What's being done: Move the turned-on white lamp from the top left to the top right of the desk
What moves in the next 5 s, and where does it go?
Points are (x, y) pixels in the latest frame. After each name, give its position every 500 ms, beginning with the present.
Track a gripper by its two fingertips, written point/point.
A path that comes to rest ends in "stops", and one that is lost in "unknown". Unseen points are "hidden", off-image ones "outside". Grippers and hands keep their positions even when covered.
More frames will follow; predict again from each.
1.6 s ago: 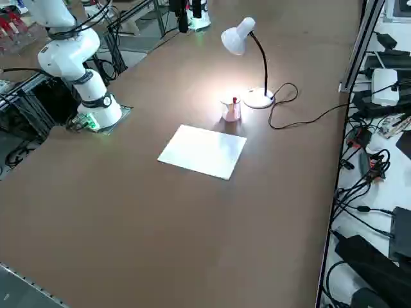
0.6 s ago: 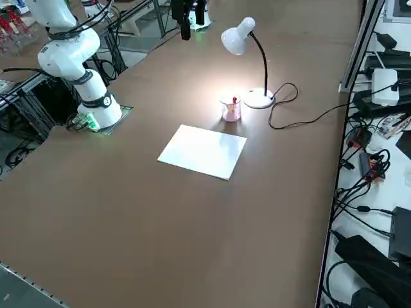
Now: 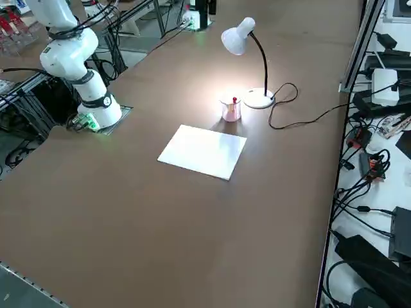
white gooseneck desk lamp: (249, 63) (249, 63) (249, 63) (249, 63) (249, 63) (249, 63) (248, 67) (248, 83) (248, 99) (245, 116) (239, 136)
gripper: (203, 28)/(213, 15) (223, 14)/(230, 4) (234, 21)/(243, 12) (240, 25)/(249, 15) (244, 33)/(253, 24) (246, 38)/(253, 31) (248, 37)/(254, 30) (259, 21)/(270, 12) (255, 36)/(276, 26) (223, 102)/(250, 96) (226, 124)/(251, 119)

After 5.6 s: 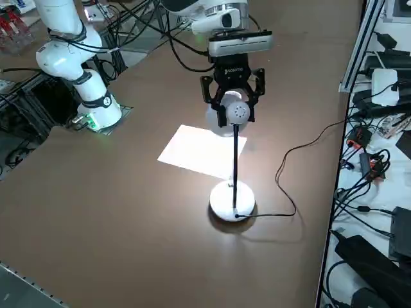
gripper: (223, 127)/(249, 123) (231, 128)/(256, 122) (226, 126)/(252, 120) (225, 129)/(250, 123) (226, 128)/(252, 122) (225, 128)/(250, 122) (225, 127)/(250, 122) (221, 124)/(254, 116) (221, 112)/(255, 104) (218, 90)/(253, 78) (193, 87)/(224, 74)

